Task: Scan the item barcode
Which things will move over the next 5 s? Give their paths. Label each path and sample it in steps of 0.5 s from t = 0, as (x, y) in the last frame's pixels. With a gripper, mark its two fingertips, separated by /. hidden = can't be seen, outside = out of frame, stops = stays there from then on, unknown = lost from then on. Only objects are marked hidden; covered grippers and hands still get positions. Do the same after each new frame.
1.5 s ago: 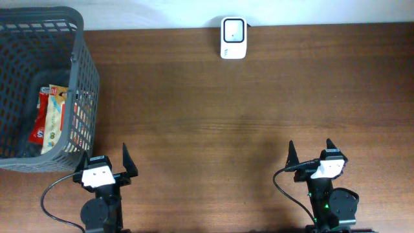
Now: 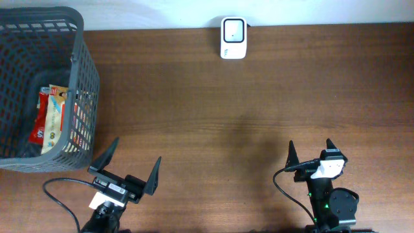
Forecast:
yellow snack bag: (63, 120) (63, 120) (63, 120) (63, 120) (63, 120) (63, 120) (64, 120) (66, 114) (72, 83) (77, 52) (106, 32)
robot's left gripper: (117, 137)/(156, 154) (71, 113)/(122, 123) (24, 73)/(75, 66) outside/(16, 54) (8, 102)/(37, 85) (31, 112)/(54, 98) (43, 118)/(64, 105) (57, 117)/(58, 116) (38, 89)/(38, 89) outside (87, 25)/(87, 25)

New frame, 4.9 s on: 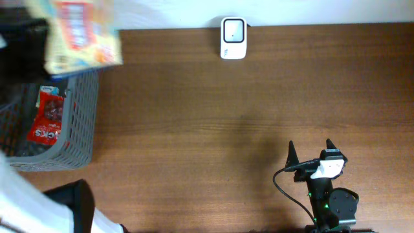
yellow snack bag: (81, 27) (177, 56) (195, 98) (202, 115) stops
robot's left gripper: (50, 23)/(50, 23) (179, 55)/(179, 55) (198, 100)/(201, 101) (130, 39)/(163, 37) outside (11, 110)/(37, 89) (22, 119)/(51, 104) (41, 129)/(56, 121) (34, 111)/(36, 110) (38, 133)/(67, 117) (49, 121)/(49, 121)

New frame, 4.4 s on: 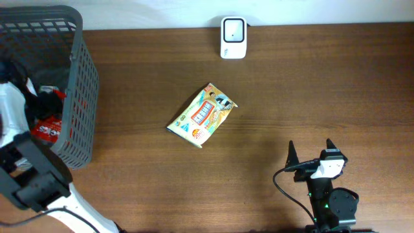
red candy bag: (55, 116) (56, 116) (57, 116) (58, 116) (59, 116) (58, 115) (61, 115) (49, 99) (19, 60) (59, 38) (147, 52)
robot's left gripper: (32, 129)/(62, 113) (54, 127)/(54, 127) (25, 115)/(55, 98) (42, 128)/(67, 115) (51, 131)/(65, 123) (29, 102)/(60, 89) (49, 118)/(73, 110) (66, 121)/(67, 121) (5, 38)/(7, 38) (58, 21)/(61, 20) (150, 41)/(152, 41)

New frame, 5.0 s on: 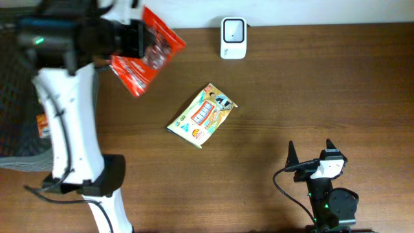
red candy bag: (147, 52) (194, 97) (224, 126) (230, 129) stops
robot's left gripper: (150, 41)/(152, 41) (206, 96)/(208, 96) (224, 111)/(236, 115) (188, 61)/(211, 64) (44, 44)/(87, 34) outside/(33, 60) (16, 91)/(50, 77) (27, 104)/(52, 95) (34, 116)/(55, 109) (35, 130)/(54, 124) (47, 132)/(65, 125)

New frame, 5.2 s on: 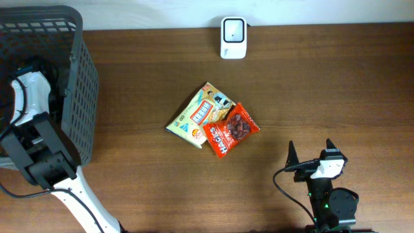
small teal packet: hidden hidden hidden (47, 92) (47, 92) (47, 92) (47, 92) (47, 92) (45, 88) (43, 81) (43, 81)
gray plastic basket: (43, 88) (43, 88) (43, 88) (43, 88) (43, 88) (43, 88) (43, 88) (43, 88) (42, 84) (38, 77) (38, 77)
robot's left gripper: (55, 130)/(58, 129) (44, 111)/(44, 111) (49, 53)/(49, 53) (122, 48)/(122, 48) (170, 90)/(170, 90) (164, 99)/(186, 100) (70, 34)/(103, 30) outside/(25, 55) (29, 82)/(51, 72) (43, 88)/(57, 81) (36, 95)/(37, 95)

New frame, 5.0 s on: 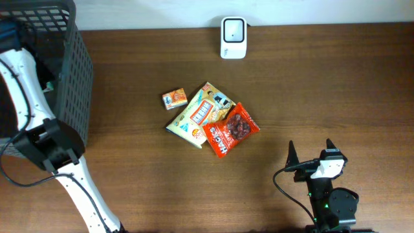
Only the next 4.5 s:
robot's left gripper: (36, 95)/(37, 95) (40, 100)/(53, 92) (39, 101)/(59, 91) (32, 93)/(53, 84) (2, 58)/(29, 46) outside/(17, 27) (13, 70)/(31, 61) (18, 72)/(36, 63) (16, 68)/(36, 59) (29, 75)/(46, 68)

